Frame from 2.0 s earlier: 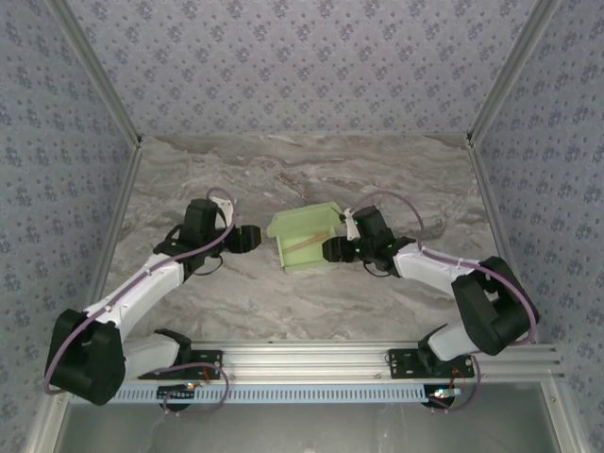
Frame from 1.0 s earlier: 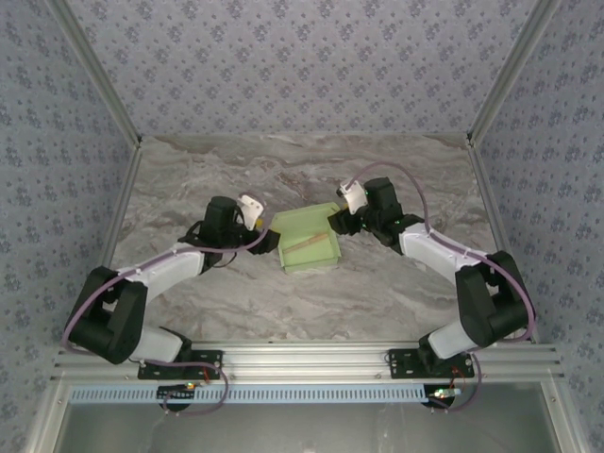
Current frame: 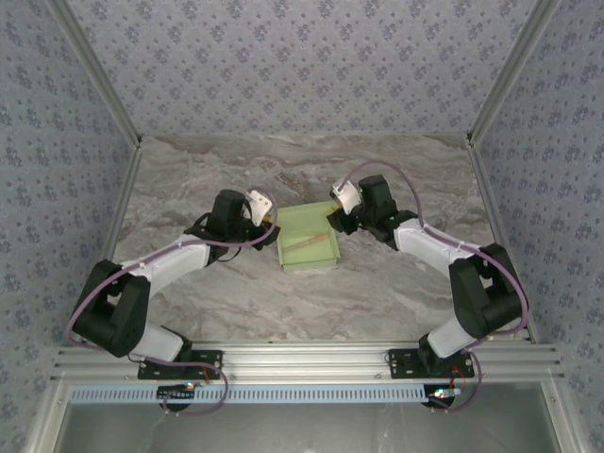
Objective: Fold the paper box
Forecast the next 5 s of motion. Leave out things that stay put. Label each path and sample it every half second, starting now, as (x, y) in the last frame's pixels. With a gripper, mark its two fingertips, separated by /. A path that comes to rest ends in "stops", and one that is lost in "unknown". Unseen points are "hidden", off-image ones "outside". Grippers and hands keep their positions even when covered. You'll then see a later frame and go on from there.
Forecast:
light green paper box: (308, 236) (307, 236) (310, 236) (313, 236) (315, 235) (316, 235) (316, 235) (316, 235) (312, 230) (315, 226) (313, 222)
thin tan stick: (306, 243) (305, 243) (308, 243) (311, 243) (313, 243) (314, 243) (314, 243) (315, 243) (311, 240) (313, 234) (312, 231)
robot's left gripper: (271, 223)/(278, 228) (270, 222)/(275, 225) (270, 222)/(278, 227) (276, 220)/(284, 226) (281, 222)/(287, 228) (282, 223)/(286, 227) (281, 223)/(287, 228) (283, 223)/(285, 225) (281, 218)/(281, 219) (283, 215)/(284, 215) (286, 213)/(286, 213)
robot's right gripper: (329, 215)/(337, 209) (329, 219)/(337, 211) (332, 221)/(342, 212) (334, 222)/(345, 213) (336, 222)/(346, 213) (341, 222)/(352, 213) (344, 219)/(352, 213) (345, 220)/(348, 218) (340, 217)/(342, 217) (341, 216)/(341, 215) (342, 211)/(342, 211)

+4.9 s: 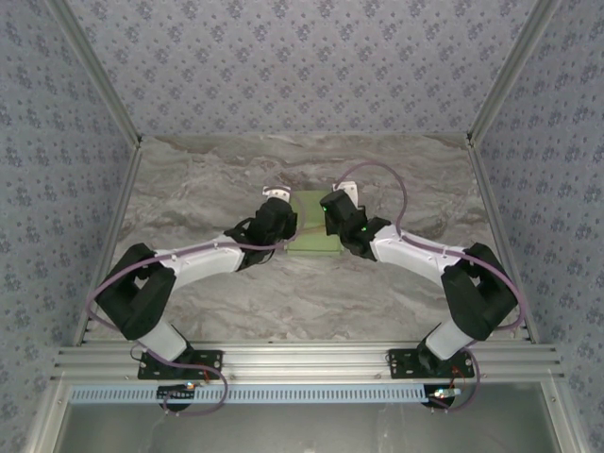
light green paper box: (313, 223) (311, 218) (313, 223) (313, 229) (311, 235) (310, 241) stops
thin tan stick: (312, 229) (311, 238) (315, 243) (314, 247) (313, 250) (312, 253) (313, 254) stops
robot's left gripper: (286, 212)/(286, 212) (285, 207)/(285, 207) (287, 215)/(287, 215) (287, 221)/(287, 221) (284, 230)/(284, 230) (284, 235)/(284, 235) stops
robot's right gripper: (341, 212)/(342, 212) (340, 206)/(340, 206) (340, 212)/(341, 212) (339, 217)/(339, 217) (338, 224)/(339, 224) (339, 232)/(340, 232) (340, 238)/(342, 238) (343, 243)/(347, 243) (342, 245)/(356, 244) (346, 240)/(364, 238) (351, 210)/(371, 209)

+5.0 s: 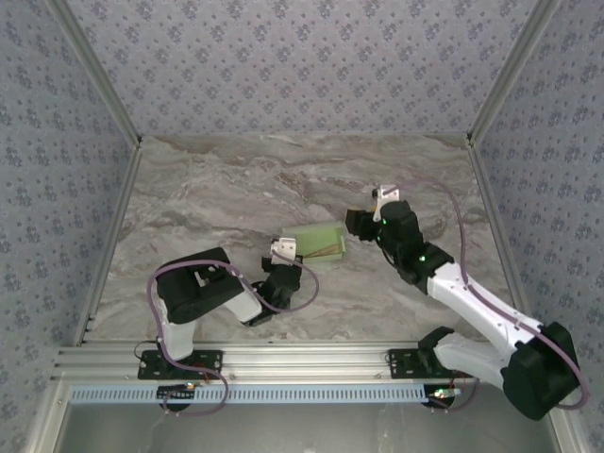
robot's left gripper: (284, 239)/(284, 239) (284, 239)/(284, 239) (284, 242)/(286, 243) (281, 246)/(286, 247) (278, 247)/(288, 249) (268, 240)/(283, 245) (249, 241)/(267, 245) (260, 243)/(277, 247) (278, 241)/(293, 245) (280, 247)/(294, 251) (263, 233)/(281, 243)
robot's right gripper: (351, 211)/(371, 210) (333, 214)/(351, 213) (333, 225)/(350, 225) (333, 229)/(350, 229) (331, 228)/(348, 227) (329, 225)/(347, 224) (329, 218)/(347, 216) (352, 217)/(373, 215) (355, 234)/(375, 231) (361, 235)/(381, 233) (349, 255)/(367, 247)

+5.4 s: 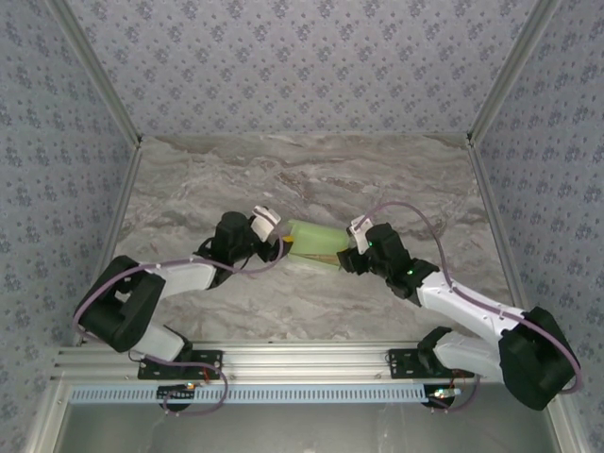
light green paper box: (318, 244) (319, 244) (320, 244) (320, 242) (319, 237) (316, 229) (313, 230) (312, 235) stops
robot's left gripper: (276, 222)/(291, 237) (290, 220)/(295, 226) (294, 221)/(295, 222) (295, 219)/(295, 219) (296, 215)/(296, 215) (289, 212)/(289, 212) (286, 214)/(286, 214) (285, 227)/(285, 227) (283, 236)/(283, 236) (282, 241)/(283, 241) (285, 241)/(285, 241)
robot's right gripper: (342, 251)/(359, 241) (344, 248)/(361, 239) (345, 243)/(358, 237) (348, 240)/(354, 236) (353, 228)/(354, 228) (346, 216)/(347, 216) (341, 214)/(342, 214) (340, 222)/(340, 222) (338, 229)/(338, 229) (339, 238)/(341, 237) (342, 241)/(349, 240)

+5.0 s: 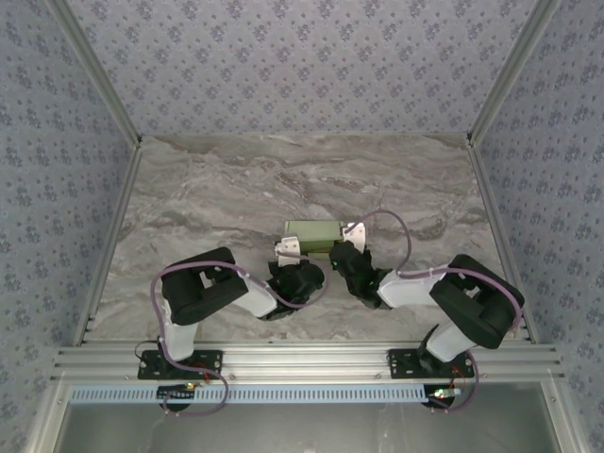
light green paper box: (312, 237) (305, 233) (304, 233) (303, 232) (301, 232) (299, 232) (299, 230) (299, 232) (300, 234) stops
robot's left gripper: (285, 241)/(285, 241) (280, 242)/(280, 242) (279, 242)/(279, 242) (279, 242)/(279, 242) (277, 241)/(281, 241) (268, 245)/(277, 244) (258, 250)/(278, 250) (257, 260)/(279, 263) (241, 236)/(264, 236) (257, 241)/(278, 240) (257, 239)/(279, 237)
robot's right gripper: (342, 241)/(349, 240) (341, 243)/(355, 242) (343, 237)/(362, 233) (323, 214)/(342, 212) (323, 226)/(341, 224) (322, 228)/(339, 225) (319, 229)/(336, 226) (318, 229)/(335, 226) (319, 228)/(336, 226) (320, 230)/(336, 227) (319, 225)/(335, 220)

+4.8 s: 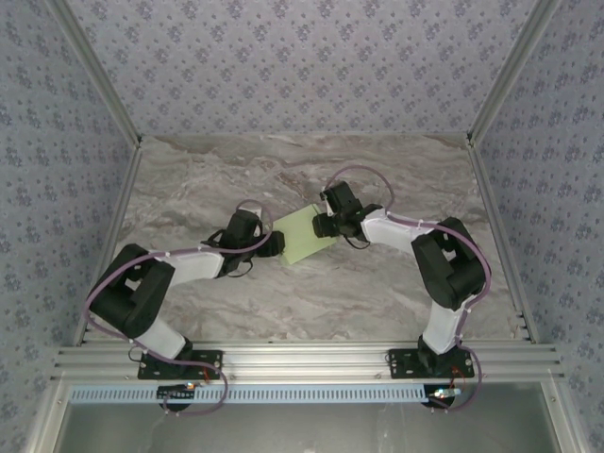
light green paper box: (305, 234) (304, 234) (305, 235) (306, 235) (304, 235) (303, 234) (304, 232) (312, 229) (316, 227) (319, 226) (323, 227)
robot's left gripper: (259, 241)/(280, 239) (255, 218)/(279, 216) (275, 218)/(295, 219) (277, 234)/(295, 233) (271, 231)/(288, 228) (276, 231)/(286, 229) (279, 231)/(287, 228) (293, 230)/(298, 228) (296, 229)/(303, 227) (299, 230)/(306, 227) (298, 233)/(308, 231)
robot's right gripper: (319, 226)/(334, 223) (316, 211)/(334, 206) (320, 264)/(338, 260) (326, 246)/(339, 248) (323, 243)/(332, 246) (322, 236)/(325, 238) (323, 233)/(324, 233) (329, 223)/(330, 223) (331, 222)/(331, 222) (327, 217)/(327, 217) (327, 218)/(327, 219)

